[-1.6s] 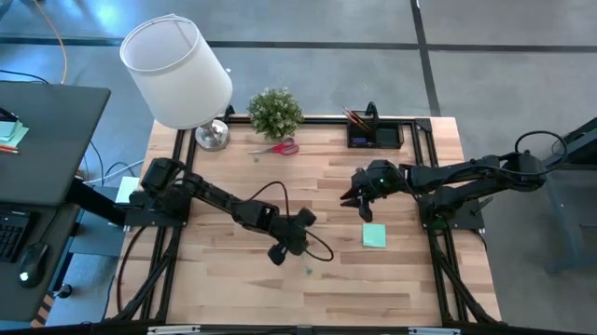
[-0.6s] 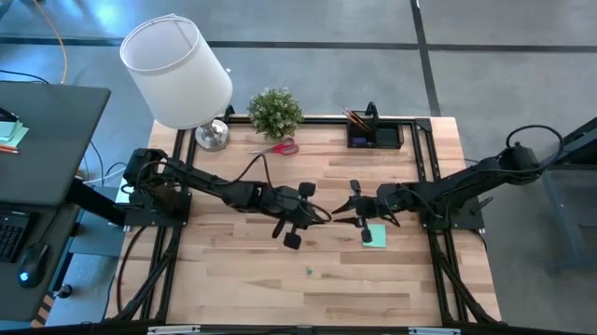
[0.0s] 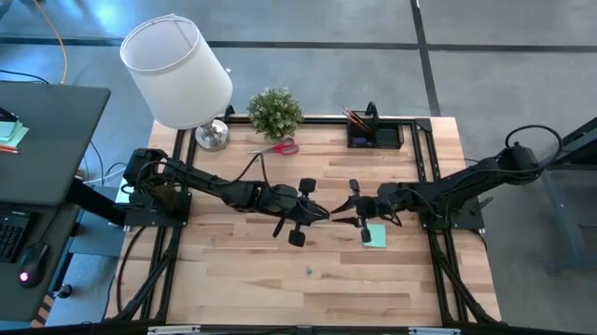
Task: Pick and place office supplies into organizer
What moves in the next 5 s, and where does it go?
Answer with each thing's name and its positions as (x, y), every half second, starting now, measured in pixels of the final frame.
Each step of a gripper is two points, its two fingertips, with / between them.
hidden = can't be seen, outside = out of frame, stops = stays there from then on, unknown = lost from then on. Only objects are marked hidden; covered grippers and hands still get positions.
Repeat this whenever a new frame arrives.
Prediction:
robot's left gripper: (329, 218)/(329, 218) (329, 217)/(329, 217) (330, 217)/(330, 217) (324, 203)/(324, 205) (321, 207)/(321, 210) (322, 212)/(322, 214) (316, 231)/(316, 234) (305, 268)/(302, 270) (308, 273)/(306, 274) (315, 273)/(308, 277) (313, 274)/(307, 277)
robot's right gripper: (332, 221)/(331, 214) (331, 218)/(330, 214) (331, 215)/(331, 215) (341, 172)/(341, 172) (361, 139)/(361, 139) (369, 132)/(369, 132) (363, 137)/(368, 133) (350, 173)/(352, 168) (346, 208)/(346, 202) (347, 218)/(347, 212) (348, 221)/(348, 214)

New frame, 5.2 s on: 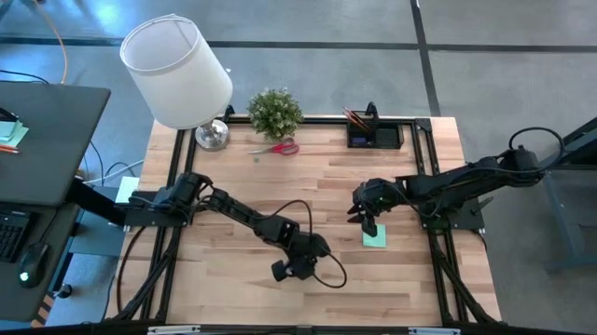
robot's left gripper: (312, 275)/(308, 277) (313, 272)/(312, 272) (310, 255)/(310, 255) (306, 262)/(301, 265) (311, 258)/(302, 265) (311, 261)/(302, 268) (307, 262)/(304, 264) (310, 252)/(308, 254) (317, 231)/(317, 231) (292, 212)/(292, 212) (269, 201)/(269, 201)
robot's right gripper: (348, 221)/(348, 214) (347, 220)/(348, 213) (347, 220)/(348, 213) (347, 220)/(348, 213) (348, 220)/(348, 213) (348, 220)/(348, 213) (348, 219)/(348, 212) (348, 220)/(348, 213) (339, 225)/(338, 218) (329, 232)/(329, 225) (324, 233)/(324, 226)

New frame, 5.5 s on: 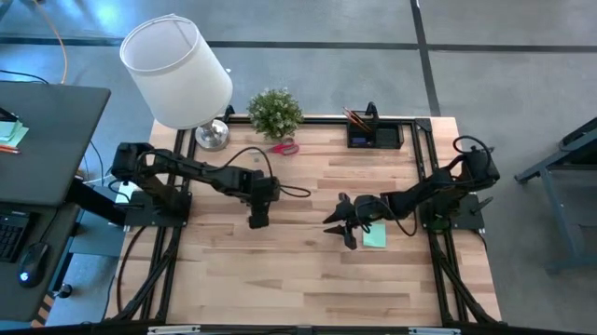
robot's left gripper: (266, 201)/(267, 209) (265, 200)/(266, 210) (268, 203)/(269, 210) (266, 203)/(267, 210) (262, 204)/(264, 210) (265, 206)/(265, 208) (275, 205)/(275, 208) (295, 218)/(295, 220) (300, 219)/(300, 221) stops
robot's right gripper: (324, 231)/(323, 223) (324, 231)/(323, 223) (324, 231)/(324, 223) (325, 231)/(324, 224) (325, 231)/(324, 224) (325, 231)/(324, 224) (325, 231)/(324, 223) (315, 222)/(313, 214) (305, 223)/(302, 215) stops

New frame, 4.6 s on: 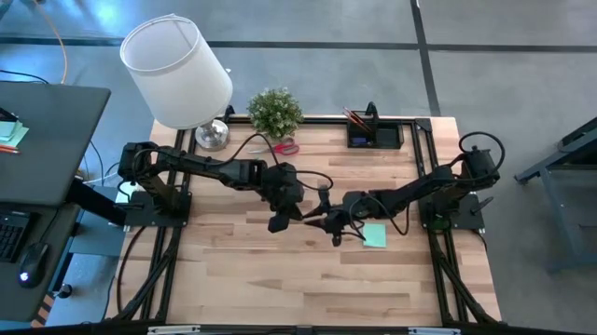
robot's left gripper: (301, 218)/(301, 220) (301, 218)/(301, 220) (303, 219)/(302, 221) (302, 201)/(302, 203) (302, 167)/(303, 169) (312, 171)/(312, 173) (311, 174)/(311, 176) (302, 164)/(302, 165) (292, 159)/(292, 159) (287, 169)/(287, 170) (295, 179)/(295, 181)
robot's right gripper: (304, 223)/(303, 219) (304, 221)/(303, 218) (303, 219)/(303, 217) (307, 208)/(307, 208) (319, 169)/(319, 169) (349, 133)/(349, 133) (362, 133)/(362, 133) (364, 136)/(366, 135) (360, 138)/(366, 133) (351, 133)/(355, 127) (338, 144)/(341, 137)

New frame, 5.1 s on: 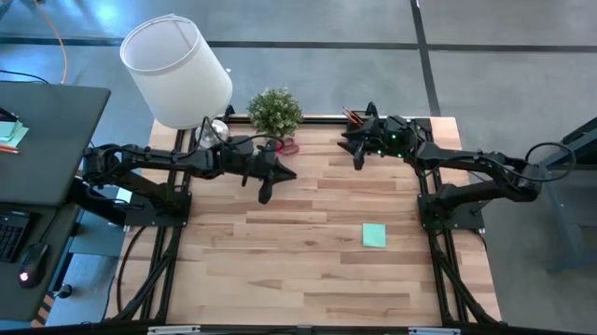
robot's left gripper: (296, 175)/(296, 176) (300, 163)/(300, 164) (289, 146)/(290, 147) (267, 158)/(268, 158) (255, 156)/(262, 160) (253, 154)/(261, 157) (251, 157)/(258, 160) (255, 161)/(260, 164) (259, 164)/(259, 164) (270, 177)/(270, 177) (277, 175)/(278, 176)
robot's right gripper: (338, 143)/(341, 136) (336, 150)/(339, 144) (337, 126)/(340, 120) (334, 126)/(338, 119) (335, 112)/(339, 105) (337, 115)/(341, 108) (337, 115)/(341, 108) (337, 116)/(341, 108) (337, 116)/(341, 109) (340, 117)/(344, 110) (342, 121)/(346, 114)

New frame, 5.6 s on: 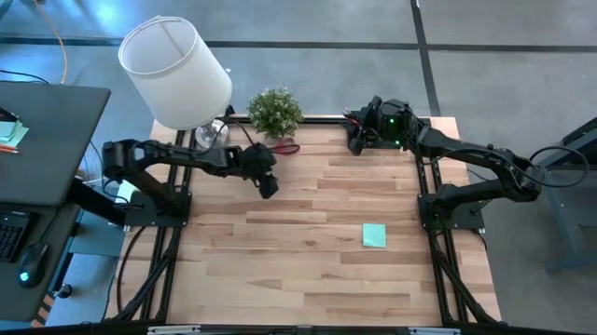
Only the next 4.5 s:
robot's left gripper: (272, 170)/(277, 179) (273, 172)/(278, 180) (274, 176)/(277, 182) (272, 179)/(275, 184) (273, 183)/(274, 185) (281, 183)/(282, 185) (301, 164)/(302, 167) (301, 145)/(301, 149) (296, 146)/(297, 149) (296, 147)/(296, 150)
robot's right gripper: (341, 124)/(344, 117) (340, 125)/(344, 118) (340, 125)/(344, 118) (340, 125)/(344, 118) (340, 125)/(344, 118) (337, 131)/(340, 124) (316, 148)/(317, 142) (309, 146)/(310, 140) (307, 142)/(309, 137) (299, 148)/(300, 143)

